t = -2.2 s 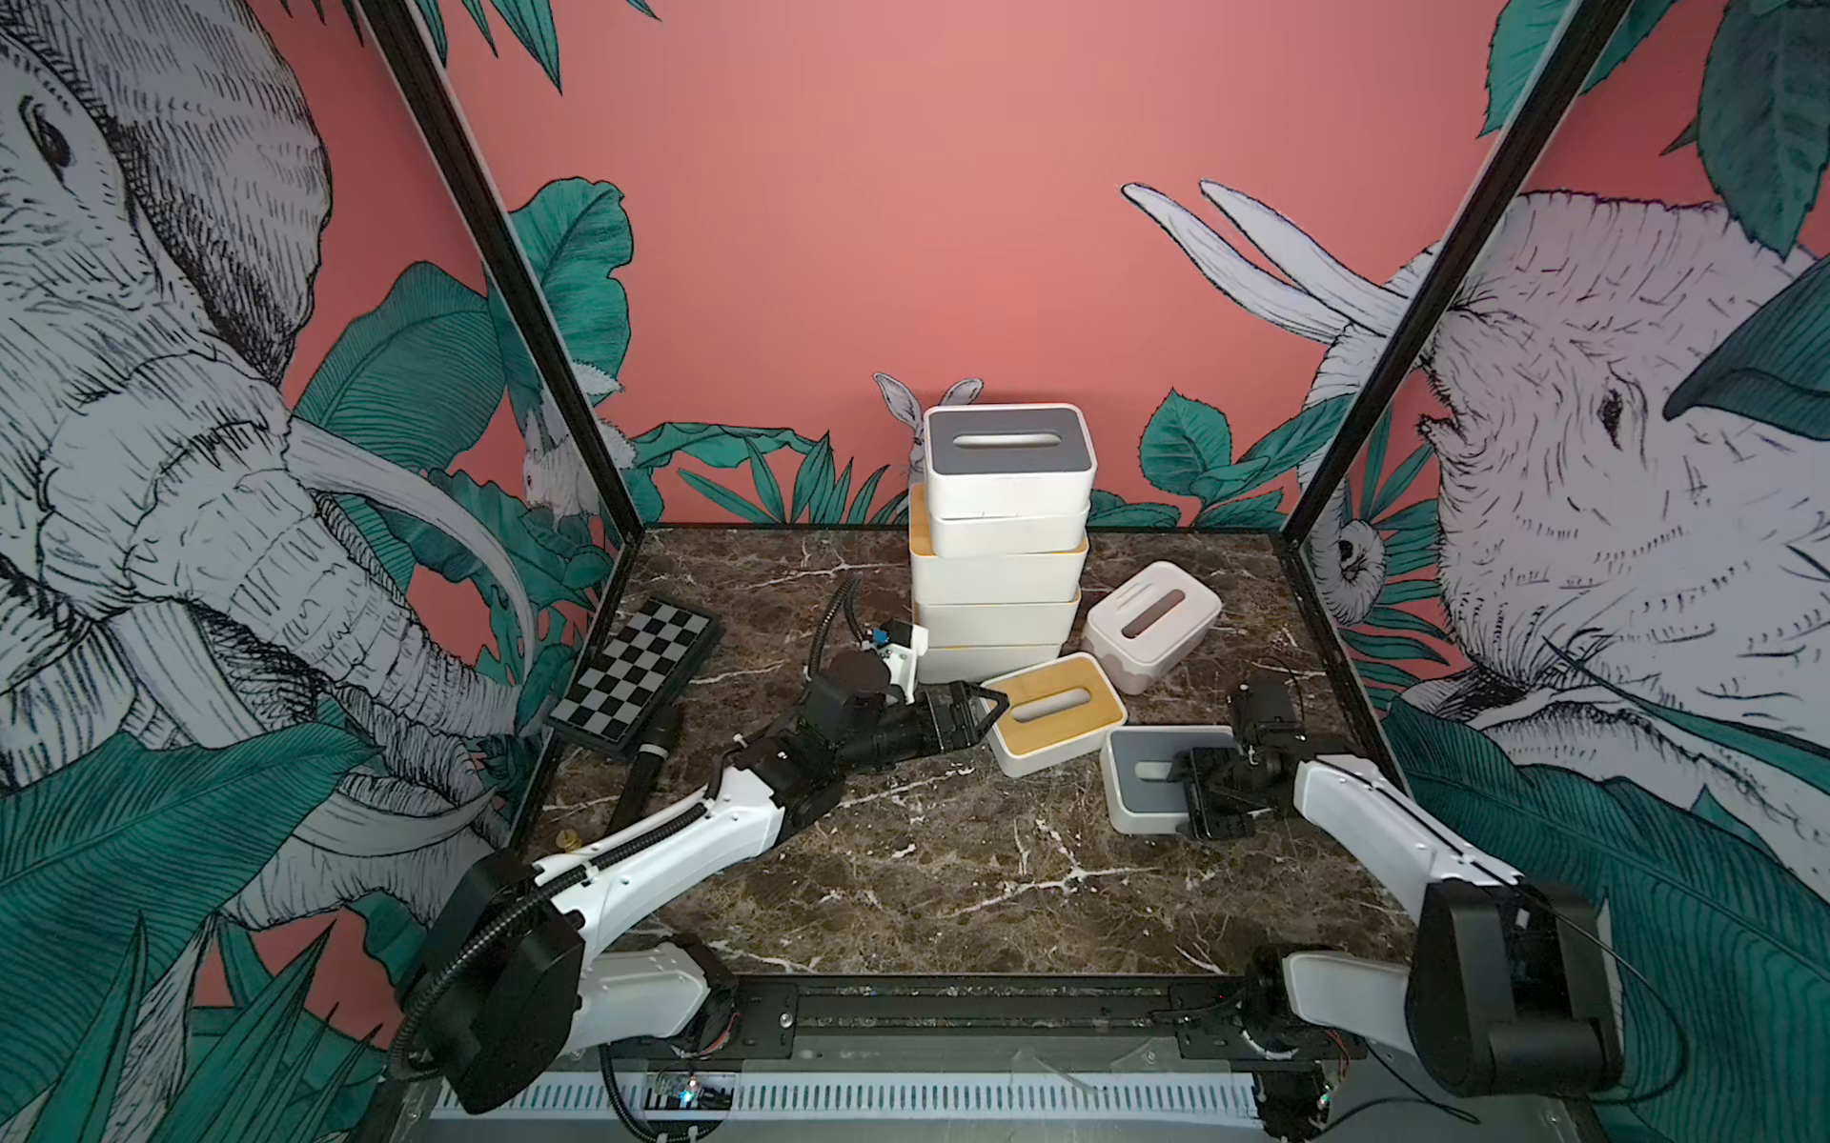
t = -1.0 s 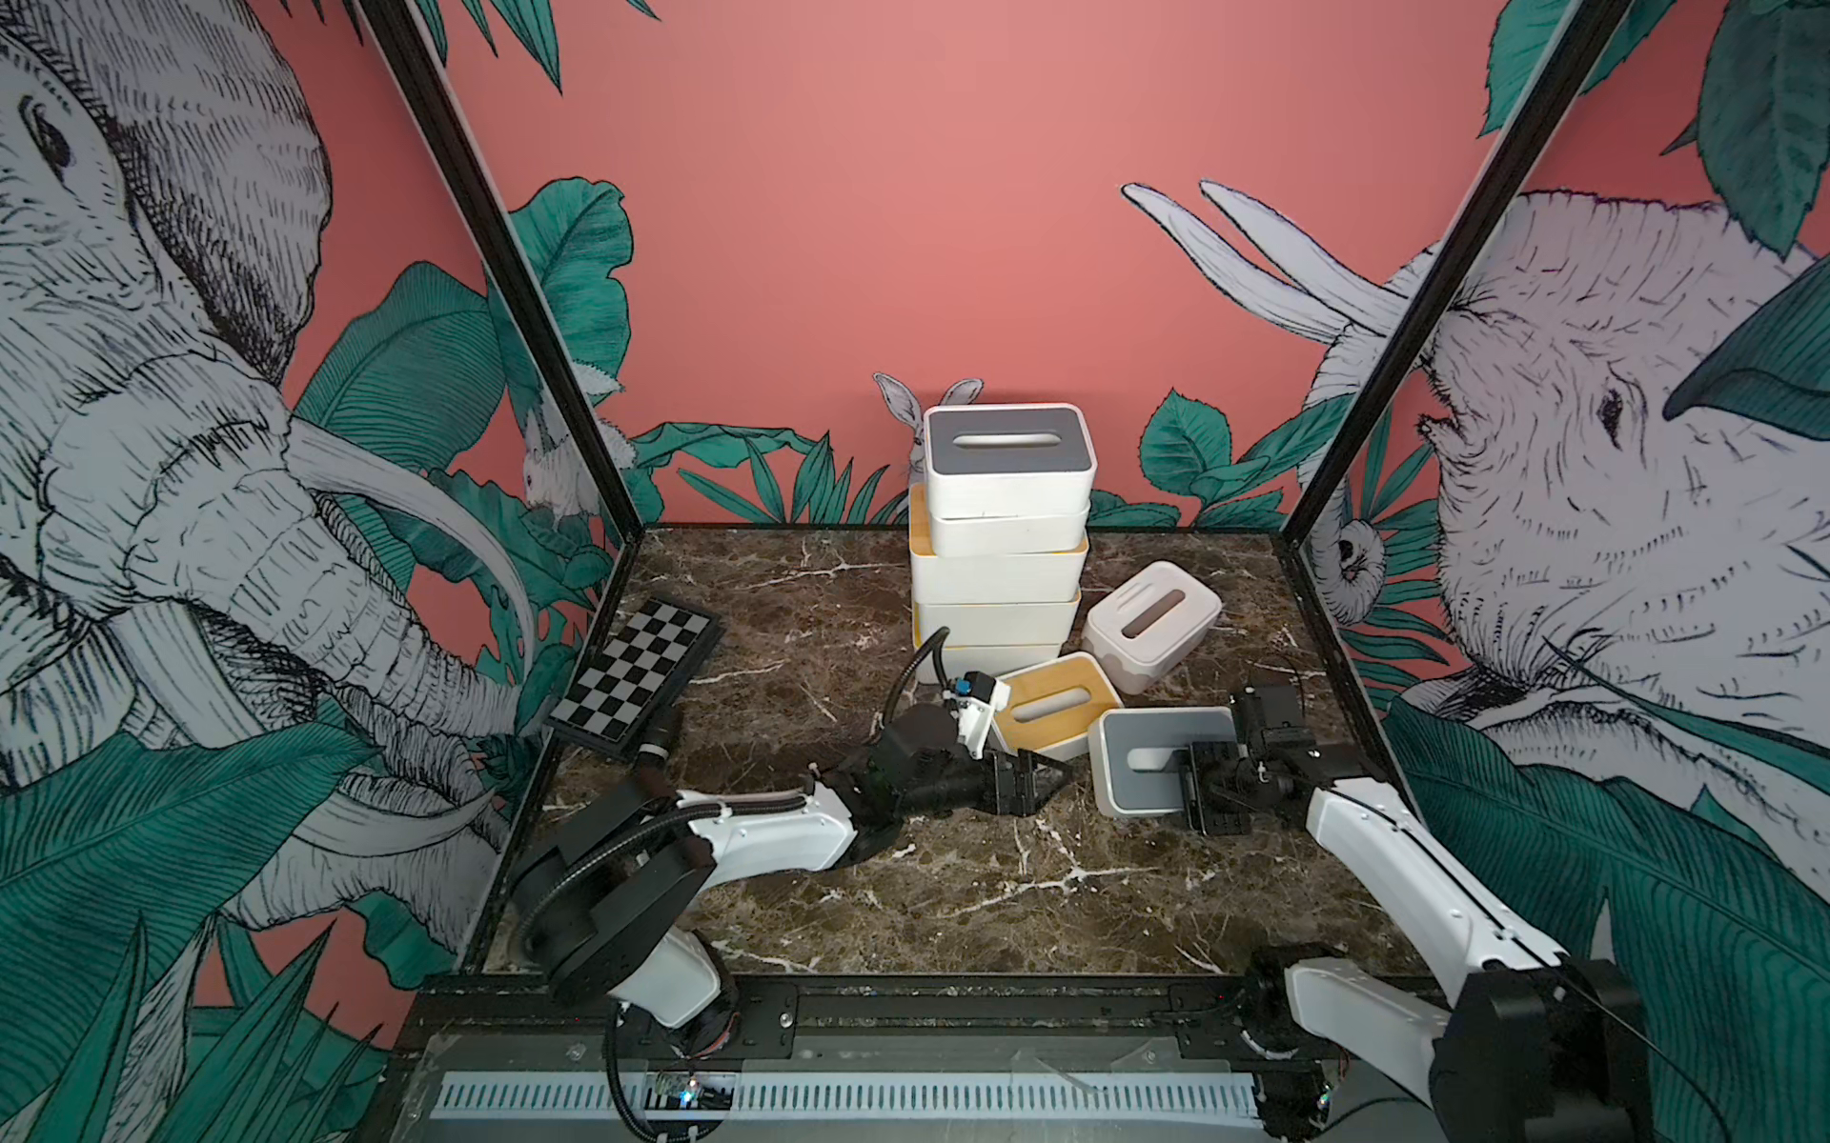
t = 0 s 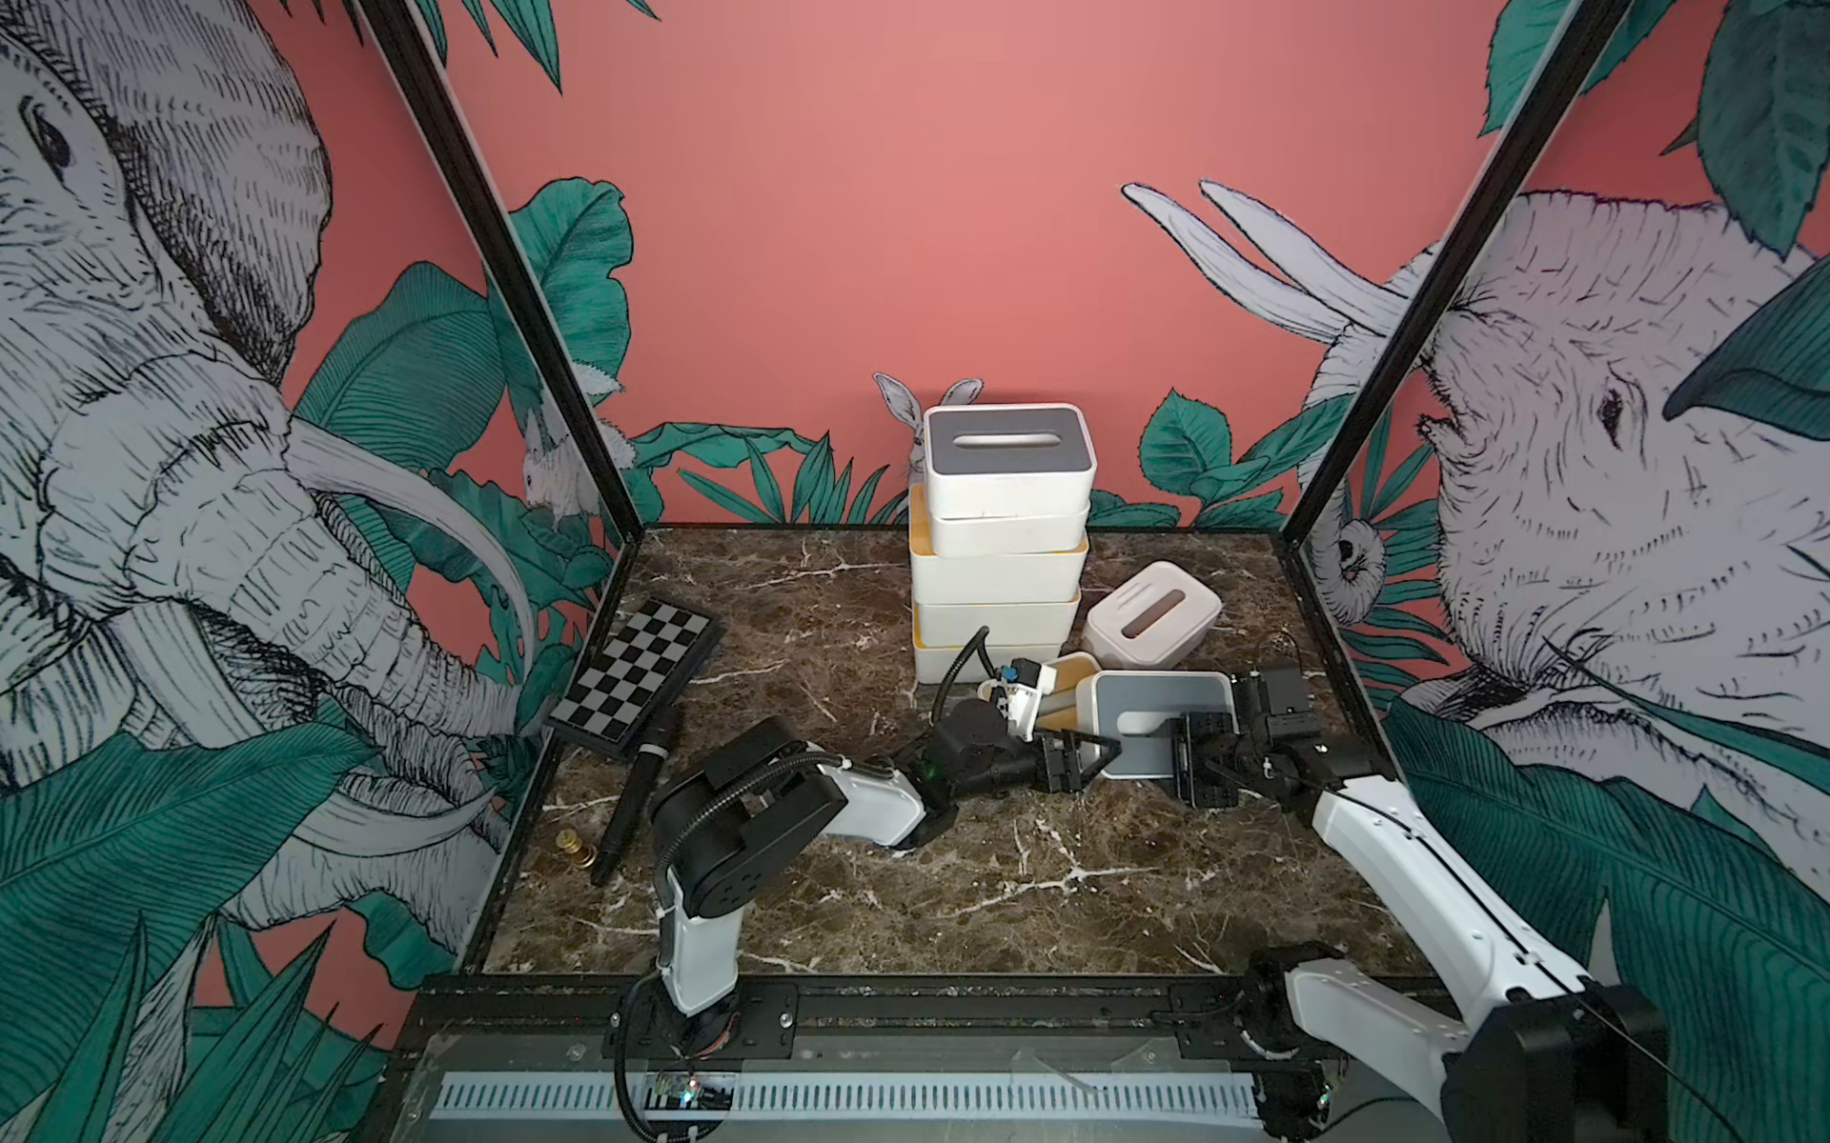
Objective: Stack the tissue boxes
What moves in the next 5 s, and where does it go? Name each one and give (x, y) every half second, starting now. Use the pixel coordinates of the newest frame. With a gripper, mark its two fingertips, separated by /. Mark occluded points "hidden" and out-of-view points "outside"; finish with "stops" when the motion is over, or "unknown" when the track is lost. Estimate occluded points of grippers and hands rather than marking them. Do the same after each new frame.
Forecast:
white tissue box with grey lid: (1155, 726) (1153, 723) (1148, 722) (1143, 717) (1135, 662) (1106, 491) (1072, 449) (1038, 406) (1017, 385) (1016, 397) (1014, 404)
robot's left gripper: (1086, 745)/(1120, 750) (1087, 749)/(1114, 751) (1087, 745)/(1112, 745) (1077, 746)/(1104, 746) (1059, 704)/(1091, 710) (972, 481)/(1011, 477) (930, 403)/(954, 374) (949, 412)/(967, 380) (935, 429)/(953, 397) stops
robot's right gripper: (1152, 738)/(1154, 775) (1148, 735)/(1150, 772) (1145, 720)/(1147, 768) (1167, 677)/(1171, 759) (1286, 598)/(1326, 673) (1262, 571)/(1319, 624) (1223, 568)/(1277, 611) (1202, 574)/(1254, 615) (1197, 580)/(1249, 621) stops

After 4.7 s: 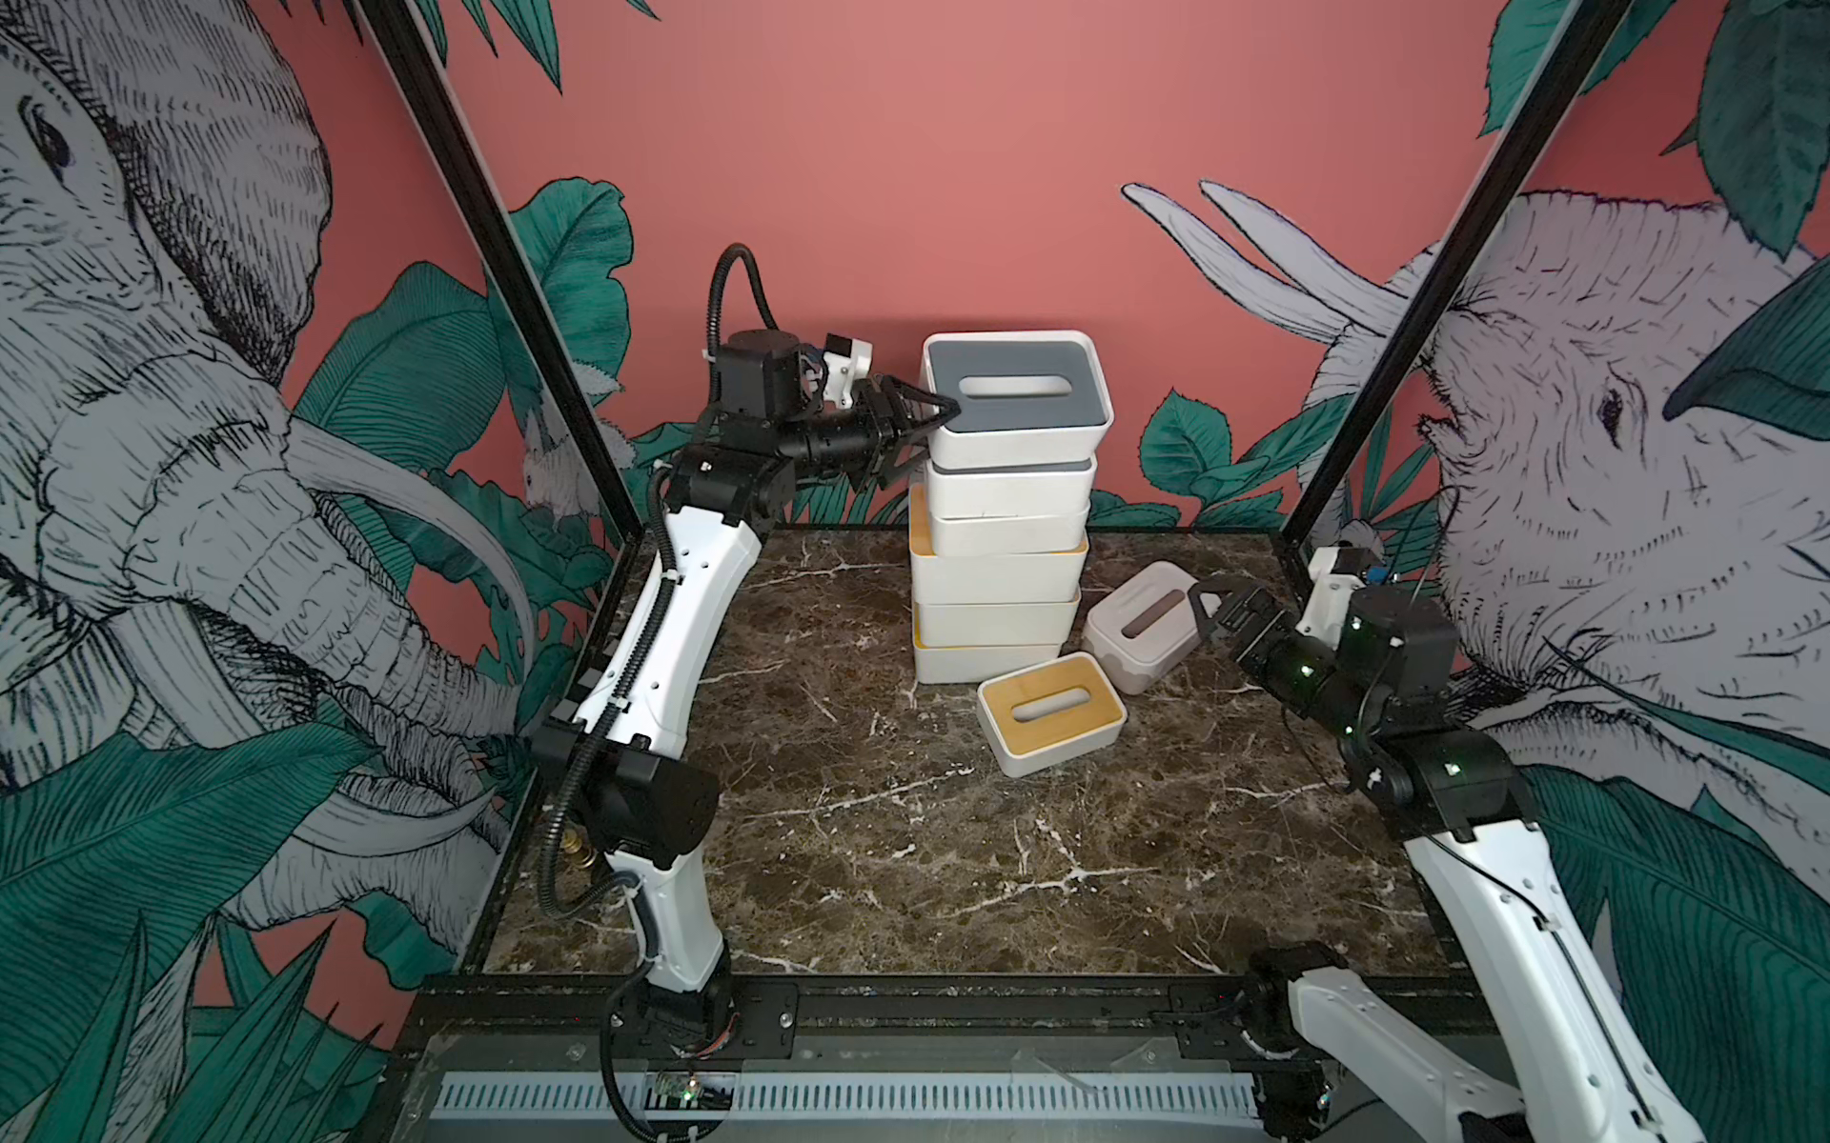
robot's left gripper: (937, 441)/(956, 409) (932, 441)/(953, 405) (929, 442)/(952, 401) (921, 442)/(953, 394) (885, 444)/(920, 402) (854, 413)/(870, 397) (866, 413)/(879, 399) (900, 412)/(913, 397) (909, 398)/(921, 382) (913, 399)/(926, 384) (872, 418)/(899, 389)
robot's right gripper: (1192, 589)/(1243, 631) (1192, 588)/(1243, 630) (1193, 584)/(1243, 626) (1193, 583)/(1243, 625) (1180, 564)/(1231, 606) (1138, 461)/(1186, 496) (1105, 416)/(1130, 436) (1090, 416)/(1114, 434) (1102, 414)/(1128, 432) (1106, 411)/(1133, 431) (1143, 412)/(1189, 445)

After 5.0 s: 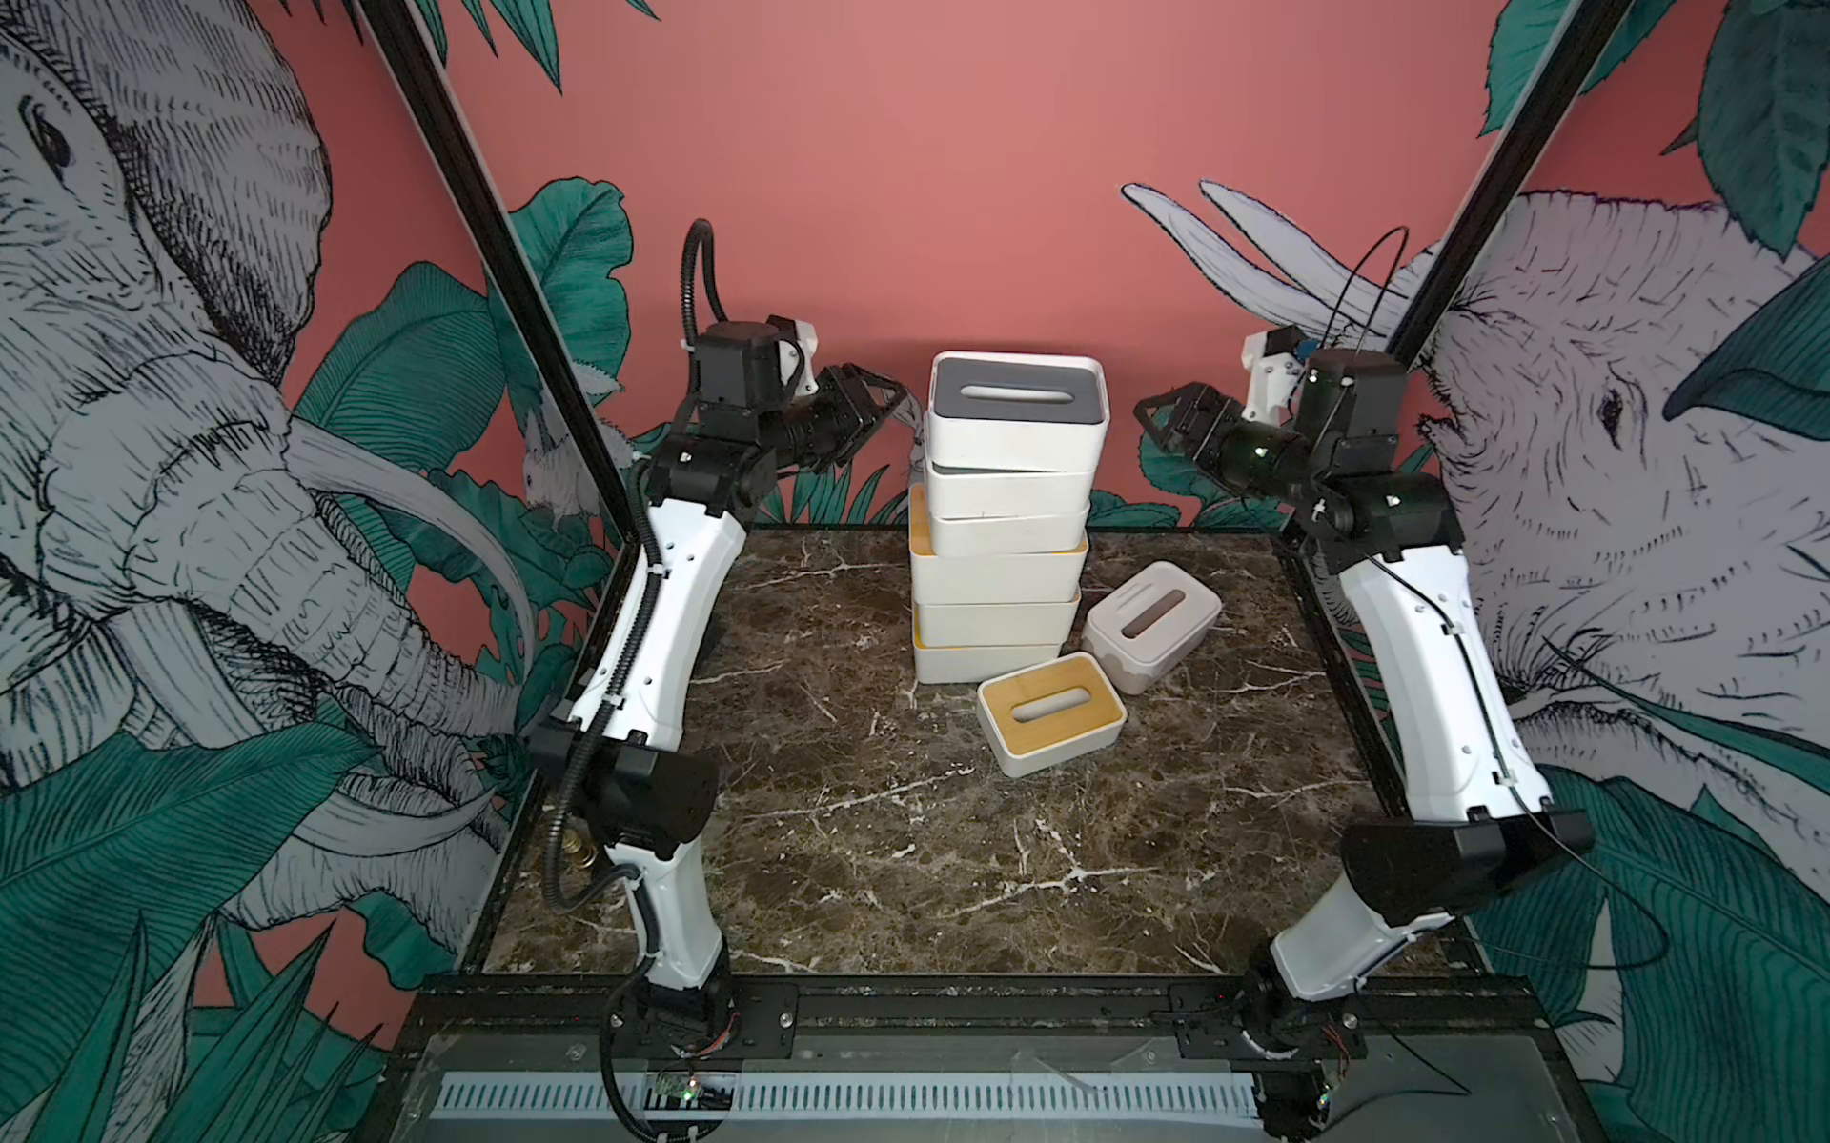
robot's left gripper: (881, 415)/(903, 390) (771, 572)/(829, 536) (780, 677)/(833, 635) (786, 671)/(835, 630) (790, 667)/(838, 626) (799, 685)/(846, 647) (915, 765)/(968, 768) (983, 742)/(1030, 750) (1004, 722)/(1039, 727) stops
robot's right gripper: (1139, 407)/(1182, 439) (1194, 569)/(1256, 607) (1123, 688)/(1165, 743) (1086, 690)/(1111, 736) (1080, 705)/(1098, 739) (1086, 708)/(1101, 741) (1099, 708)/(1109, 742) stops

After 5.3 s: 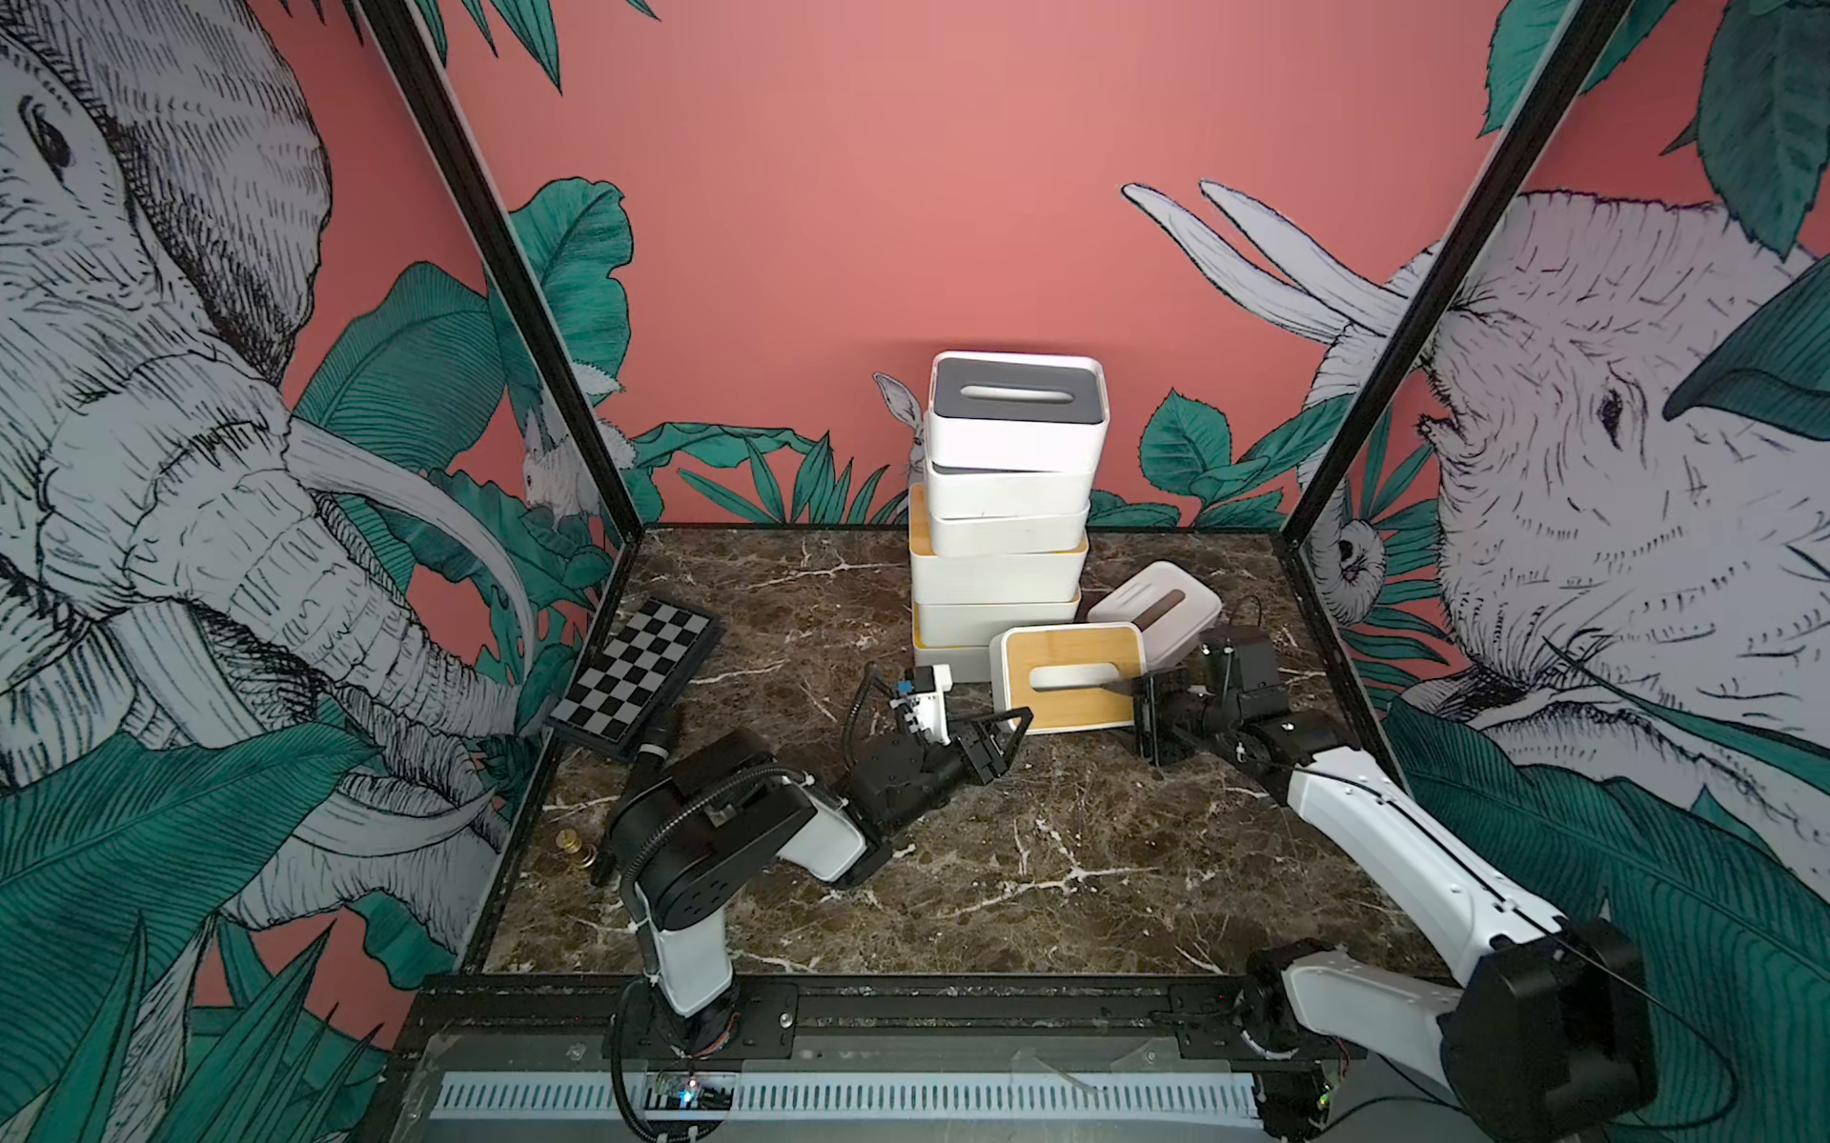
white tissue box with bamboo lid: (1067, 680) (1064, 680) (1087, 677) (1118, 592) (1105, 437) (1059, 291) (1022, 277) (1029, 303) (1027, 317) (1025, 331) (1024, 340)
robot's left gripper: (1007, 717)/(1030, 716) (1005, 720)/(1027, 716) (1010, 718)/(1035, 717) (1011, 627)/(1039, 634) (993, 420)/(1030, 425) (951, 343)/(990, 325) (911, 320)/(938, 288) (945, 350)/(964, 312) (938, 369)/(955, 326) stops
robot's right gripper: (1103, 688)/(1106, 724) (1101, 670)/(1103, 728) (1189, 585)/(1198, 657) (1250, 535)/(1289, 590) (1230, 547)/(1272, 597) (1165, 528)/(1203, 561) (1136, 548)/(1177, 576) (1125, 563)/(1166, 591) stops

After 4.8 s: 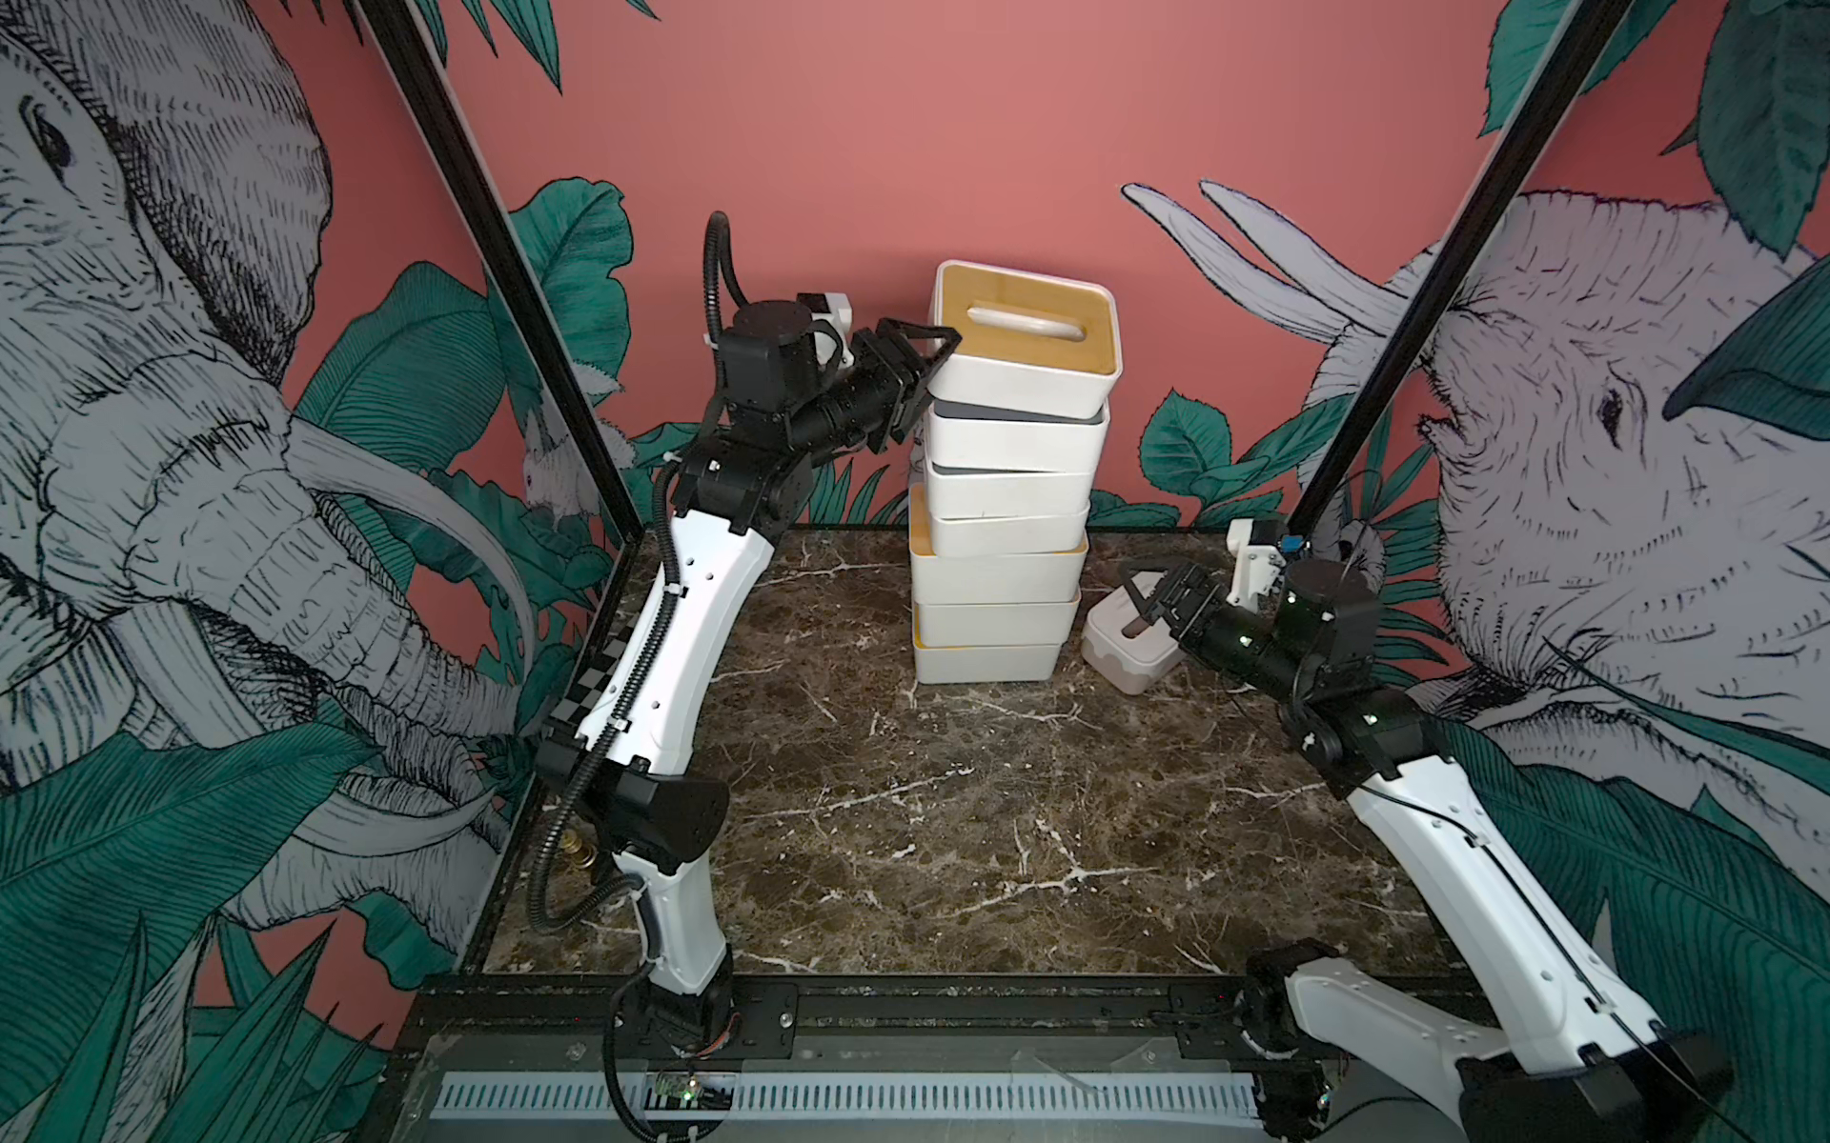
robot's left gripper: (940, 379)/(957, 336) (940, 379)/(957, 337) (937, 376)/(957, 330) (931, 380)/(956, 321) (910, 381)/(939, 313) (895, 387)/(933, 327) (913, 349)/(951, 291) (929, 356)/(967, 298) (872, 377)/(914, 321) (741, 480)/(805, 448) (724, 587)/(792, 558)
robot's right gripper: (1119, 568)/(1158, 602) (1121, 565)/(1161, 600) (1139, 507)/(1182, 536) (1143, 405)/(1180, 435) (1126, 373)/(1161, 405) (1114, 365)/(1147, 397) (1108, 359)/(1140, 392) (1106, 351)/(1137, 387) (1144, 369)/(1183, 410) (1253, 499)/(1308, 558) (1192, 600)/(1236, 653)

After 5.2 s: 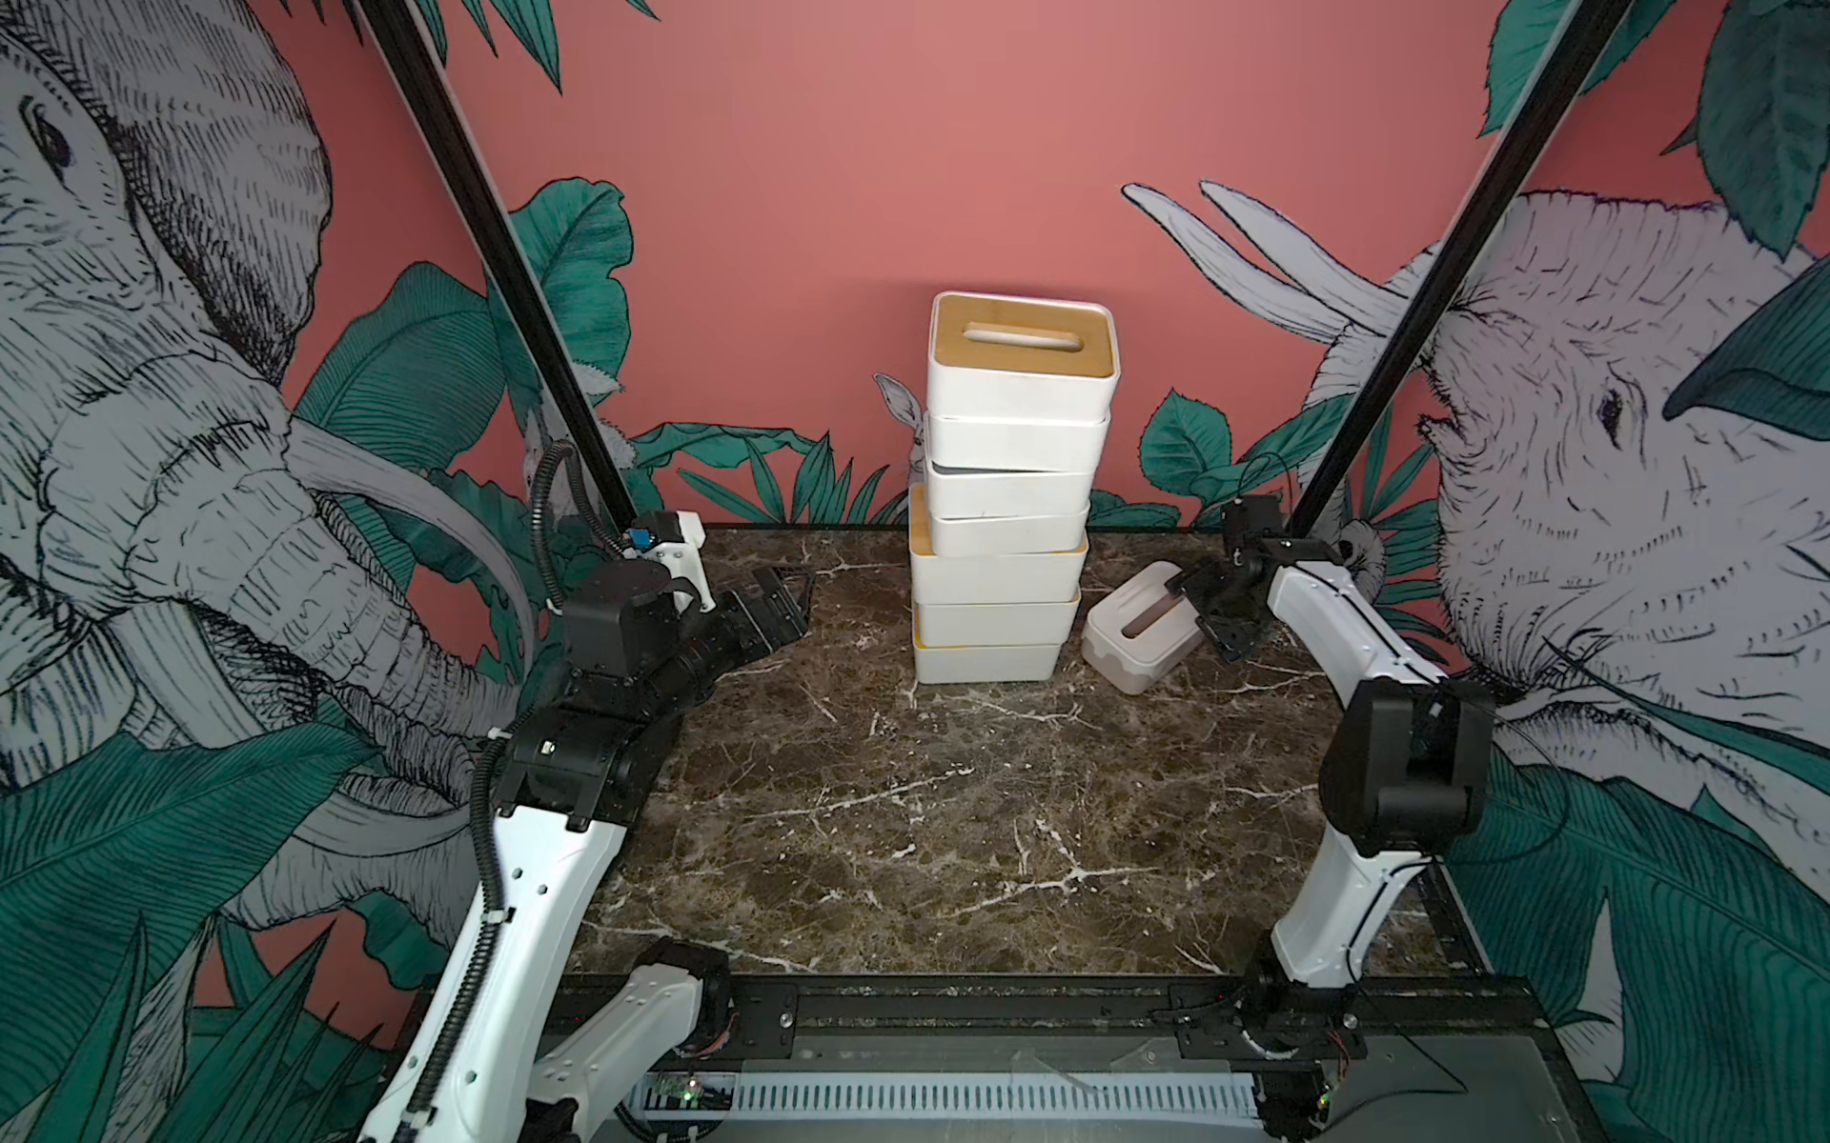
pale pink tissue box: (1149, 629) (1149, 627) (1154, 629) (1174, 645) (1191, 657) (1202, 664) (1209, 669) (1208, 672) (1204, 670) (1209, 662) (1207, 646)
robot's left gripper: (747, 601)/(812, 573) (759, 609)/(820, 580) (761, 619)/(821, 588) (838, 666)/(893, 643) (984, 731)/(1043, 728) (1102, 731)/(1160, 728) (1127, 708)/(1183, 700) (1133, 708)/(1177, 697) (1132, 711)/(1172, 702) (1137, 701)/(1178, 691) (1113, 674)/(1164, 671)
robot's right gripper: (1179, 598)/(1217, 647) (1166, 606)/(1197, 646) (1172, 620)/(1190, 646) (1198, 641)/(1214, 672) (1225, 668)/(1235, 705) (1229, 669)/(1234, 708) (1231, 678)/(1234, 717) (1227, 675)/(1229, 713) (1220, 678)/(1222, 716) (1217, 653)/(1224, 733) (1266, 627)/(1290, 703)

